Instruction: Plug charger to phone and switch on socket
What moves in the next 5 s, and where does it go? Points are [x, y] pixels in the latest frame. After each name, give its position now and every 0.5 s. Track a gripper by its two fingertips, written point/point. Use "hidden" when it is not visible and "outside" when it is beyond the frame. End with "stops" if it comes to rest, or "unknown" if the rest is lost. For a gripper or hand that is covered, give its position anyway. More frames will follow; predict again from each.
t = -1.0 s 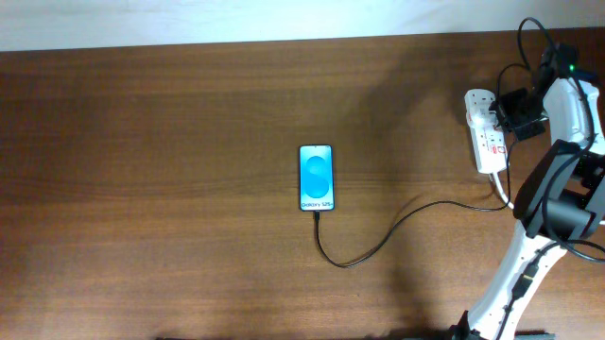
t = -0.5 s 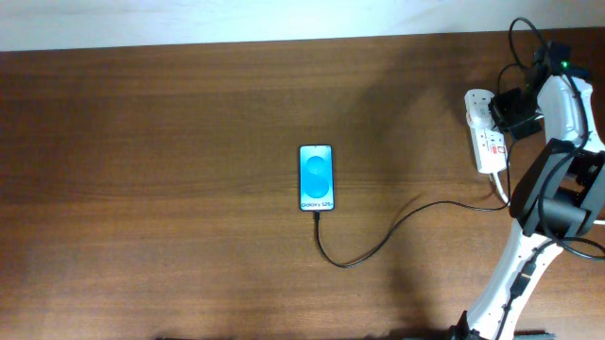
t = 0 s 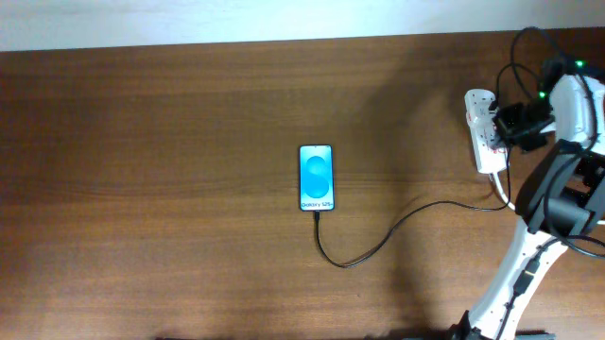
robot's left gripper: outside outside outside outside outside outside outside [132, 214]/[180, 204] [146, 221]/[192, 212] [146, 221]/[192, 212] [157, 219]/[203, 212]
robot's right gripper: [494, 148]/[494, 149] [502, 132]/[502, 132] [500, 123]/[500, 123] [494, 129]/[494, 129] [547, 92]/[547, 92] outside outside outside outside outside outside

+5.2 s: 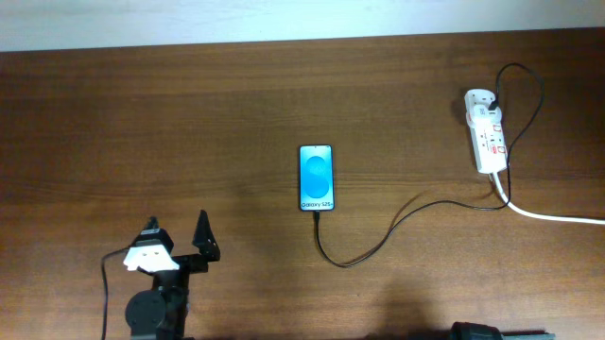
robot's right gripper: outside outside outside [597, 328]/outside [501, 200]/[535, 215] [469, 189]/[505, 203] [461, 191]/[503, 203] [436, 203]/[486, 204] stops

